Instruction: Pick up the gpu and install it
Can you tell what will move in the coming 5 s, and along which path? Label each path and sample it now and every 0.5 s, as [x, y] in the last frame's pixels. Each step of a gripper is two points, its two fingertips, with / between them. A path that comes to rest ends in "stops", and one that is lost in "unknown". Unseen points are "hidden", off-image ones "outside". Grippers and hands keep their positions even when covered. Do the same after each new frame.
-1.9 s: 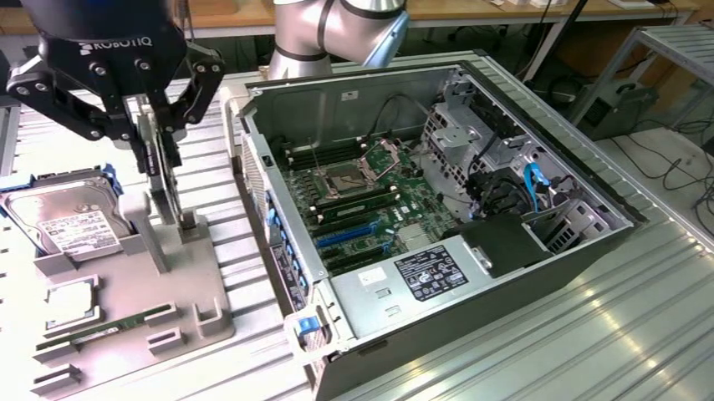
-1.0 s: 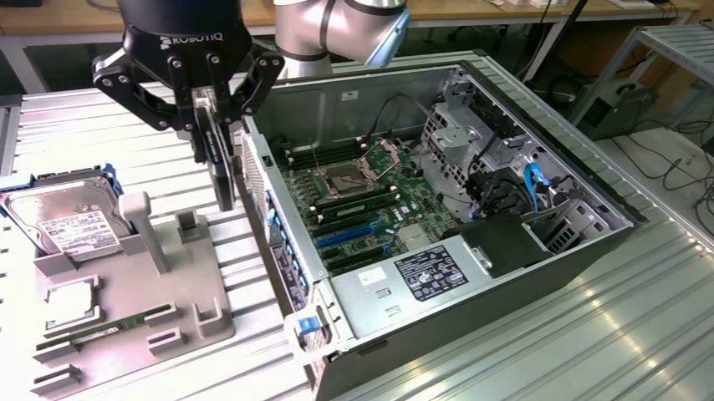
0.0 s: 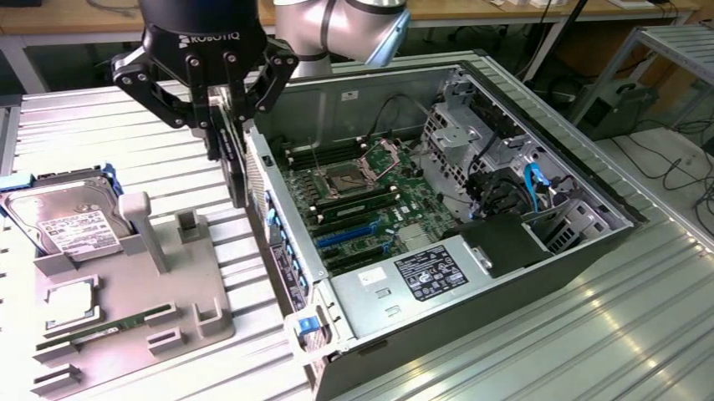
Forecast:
graphics card with black fan: [226, 146] [232, 145] [237, 144] [243, 143] [249, 141] [255, 140] [261, 139] [266, 138] [272, 137] [280, 136] [288, 134]
gripper: [238, 149]/[218, 153] [243, 148]/[224, 152] [247, 147]/[228, 151] [253, 146]/[234, 150] [258, 145]/[240, 149] [264, 144]/[245, 148] [270, 143]/[252, 147] [275, 142]/[257, 146] [281, 141]/[264, 145] [288, 140]/[270, 143] [297, 138]/[280, 142]

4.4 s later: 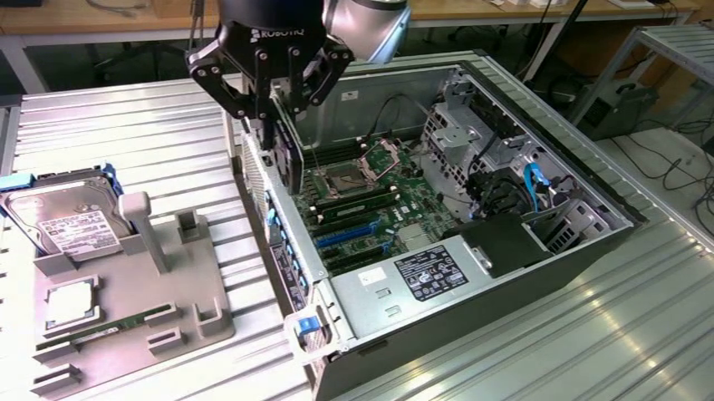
graphics card with black fan: [278, 136] [286, 134] [295, 133] [303, 131] [312, 130] [319, 129] [326, 127] [333, 126] [340, 125] [345, 124] [348, 124]
gripper: [287, 140]/[269, 144] [295, 139]/[278, 142] [306, 137]/[289, 140] [312, 136]/[295, 139] [319, 134]/[303, 138] [327, 133]/[310, 136] [333, 132]/[317, 135] [339, 131]/[323, 134] [343, 130]/[327, 133] [349, 129]/[334, 132] [353, 128]/[338, 132]

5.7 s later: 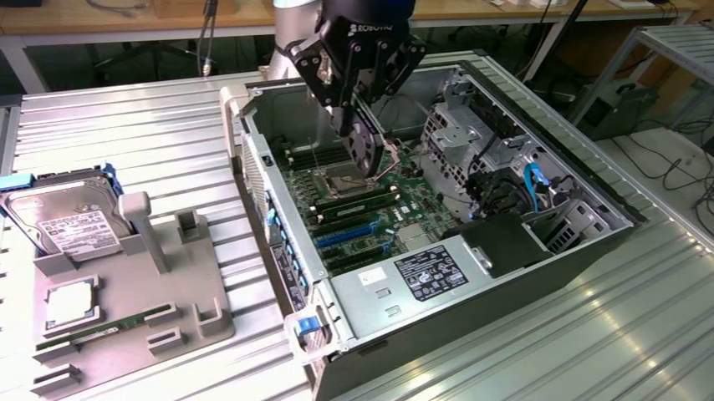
graphics card with black fan: [353, 123] [356, 123] [360, 121] [364, 121] [368, 120] [372, 120] [376, 119] [381, 118] [386, 118] [392, 117] [399, 115]
gripper: [357, 128]/[342, 131] [360, 127]/[345, 130] [364, 127]/[349, 130] [367, 126]/[352, 129] [371, 125]/[357, 128] [376, 125]/[362, 128] [380, 124]/[365, 127] [384, 123]/[370, 126] [389, 123]/[375, 125] [396, 122]/[382, 124] [403, 120]/[389, 123]

